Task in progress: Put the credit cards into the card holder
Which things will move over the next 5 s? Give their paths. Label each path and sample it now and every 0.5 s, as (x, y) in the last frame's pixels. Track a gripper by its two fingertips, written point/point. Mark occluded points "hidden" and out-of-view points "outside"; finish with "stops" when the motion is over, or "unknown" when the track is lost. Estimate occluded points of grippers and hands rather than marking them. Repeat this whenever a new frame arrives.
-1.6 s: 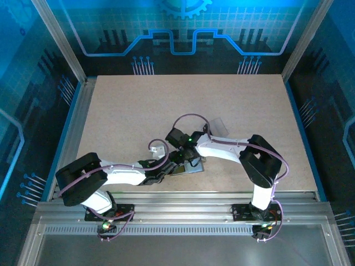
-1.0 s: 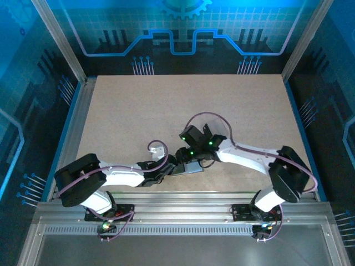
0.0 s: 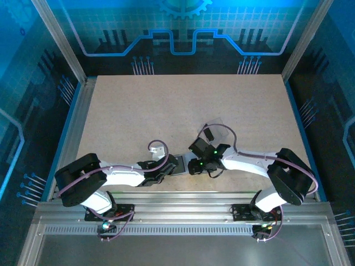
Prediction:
clear plastic card stand: (214, 130) (214, 130) (214, 130) (214, 130) (214, 130) (214, 132) (214, 134) (214, 133) (215, 132) (220, 131) (222, 129)
black credit card: (207, 132) (207, 132) (207, 132) (207, 132) hidden (209, 135) (209, 135) (210, 134) (211, 134) (215, 133) (215, 128)
black credit card: (209, 133) (209, 133) (209, 133) (209, 133) hidden (210, 135) (210, 135) (210, 135) (212, 134) (216, 132) (218, 130)
robot's left gripper: (164, 165)/(172, 164) (164, 165)/(172, 164) (164, 165)/(172, 163) (161, 166)/(167, 162) (145, 175)/(153, 170) (163, 158)/(173, 154) (182, 134)/(190, 129) stops
robot's right gripper: (192, 170)/(201, 168) (188, 169)/(196, 168) (180, 167)/(188, 166) (169, 167)/(178, 166) (166, 155)/(176, 152) (203, 131)/(215, 128) (206, 132)/(215, 129) (209, 133)/(216, 130) (213, 130)/(217, 128) (215, 129)/(216, 128) (214, 127)/(214, 127)

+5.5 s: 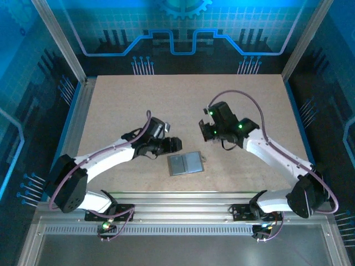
black credit card: hidden (189, 152) (185, 151) (185, 153) (185, 154) (185, 155) (185, 155) (185, 156) (185, 159) (186, 162) (187, 164)
robot's left gripper: (169, 149)/(181, 147) (162, 165)/(175, 165) (162, 166)/(173, 166) stops
robot's right gripper: (206, 130)/(207, 130) (193, 152)/(194, 152) (189, 151)/(189, 151) (188, 153)/(189, 153) (189, 154)/(189, 154) (189, 154)/(189, 154) (190, 154)/(190, 154) (189, 155)/(189, 155) (189, 156)/(189, 156) (193, 163)/(193, 163) (193, 166)/(193, 166)

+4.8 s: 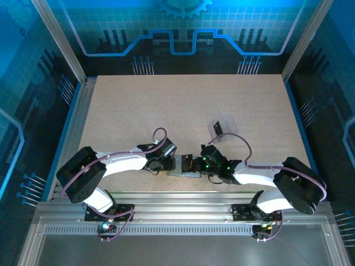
black credit card: (187, 163) (188, 166) (188, 168) (188, 170) (187, 171) (186, 172) (188, 173) (188, 173) (188, 172) (187, 170) (184, 167)
robot's right gripper: (193, 164)/(193, 164) (193, 167)/(193, 167) (194, 170)/(194, 170) (195, 172)/(195, 172) (192, 171)/(192, 171) (192, 172)/(192, 172) (194, 174)/(195, 174) (195, 174)/(196, 174) (193, 172)/(193, 172) (193, 169)/(193, 169) (190, 167)/(190, 168)

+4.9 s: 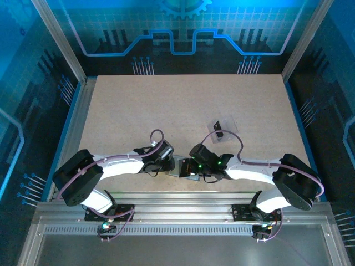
open card holder with clear sleeves: (184, 168) (182, 167) (181, 165) (179, 159) stops
black credit card: (185, 168) (180, 166) (177, 163) (176, 159) (179, 161) stops
robot's right gripper: (190, 168)/(191, 168) (187, 169)/(187, 169) (183, 160)/(183, 160) (180, 156)/(180, 156) (184, 161)/(184, 161) (184, 160)/(184, 161) (184, 160)/(184, 160) (184, 159)/(184, 159) (183, 159)/(188, 160) (179, 158)/(185, 159) (177, 160)/(181, 160)

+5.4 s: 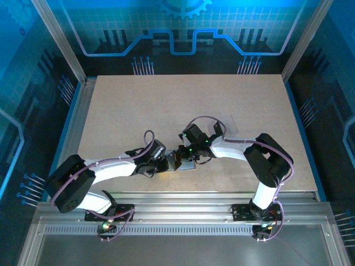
robot's right gripper: (177, 158)/(177, 158) (179, 159)/(179, 159) (182, 159)/(182, 159) (179, 158)/(180, 158) (174, 159)/(177, 160) (174, 161)/(182, 161) (179, 159)/(182, 159) (181, 159)/(181, 159) (177, 159)/(179, 159) (187, 152)/(192, 151) (189, 155)/(194, 153)

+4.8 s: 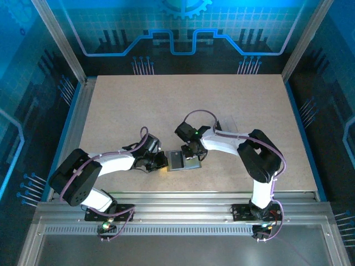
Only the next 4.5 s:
clear plastic card stand: (222, 129) (222, 129) (222, 129) (222, 129) (222, 129) (222, 129) (223, 130) (221, 130) (215, 132) (208, 134)
black credit card: (218, 130) (218, 130) (218, 130) hidden hidden (218, 130) (218, 130) (217, 131) (211, 133) (204, 135)
robot's left gripper: (166, 165)/(167, 165) (166, 165)/(167, 165) (169, 164)/(170, 164) (167, 166)/(169, 164) (156, 163)/(162, 160) (163, 152)/(170, 150) (170, 146)/(178, 143) (171, 146)/(179, 142) (172, 145)/(179, 142) (173, 140)/(181, 137)
robot's right gripper: (189, 155)/(195, 153) (190, 155)/(191, 154) (180, 150)/(181, 150) (170, 155)/(177, 154) (188, 145)/(199, 142) (216, 131)/(229, 131) (213, 131)/(226, 131) (210, 135)/(221, 134) (202, 139)/(210, 137) (199, 135)/(209, 132)

